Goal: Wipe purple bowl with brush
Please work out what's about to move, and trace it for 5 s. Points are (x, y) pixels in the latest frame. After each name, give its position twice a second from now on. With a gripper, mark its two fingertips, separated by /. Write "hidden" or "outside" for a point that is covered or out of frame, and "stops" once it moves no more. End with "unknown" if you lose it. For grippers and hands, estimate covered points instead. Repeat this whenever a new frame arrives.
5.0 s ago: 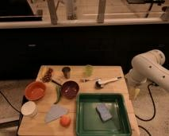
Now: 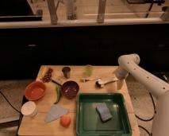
white dish brush with black bristles: (106, 83) (107, 83) (107, 84) (108, 84) (108, 85) (109, 85) (109, 86) (110, 86) (110, 87) (111, 87) (111, 88)
robot's right gripper: (118, 90)/(113, 76) (118, 90)/(113, 77) (119, 91)/(112, 78) (118, 91)/(112, 79) (118, 92)/(111, 79) (118, 91)/(112, 81) (117, 89)/(113, 83) (116, 87)/(115, 86) (118, 86)/(117, 85) (120, 87)/(119, 86) (122, 88)/(119, 83)

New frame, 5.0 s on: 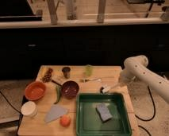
white dish brush with black bristles: (111, 88) (112, 88) (112, 88) (112, 89) (112, 89) (112, 90) (112, 90) (112, 91) (112, 91) (112, 88) (112, 85)
robot's right gripper: (122, 88)/(119, 83) (124, 93)/(115, 81) (123, 94)/(115, 82) (124, 96)/(114, 82) (124, 96)/(114, 83) (123, 96)/(113, 84) (123, 97)/(113, 84) (121, 96)/(114, 87) (118, 91)/(116, 89) (118, 87)/(117, 87) (118, 83)/(118, 83)

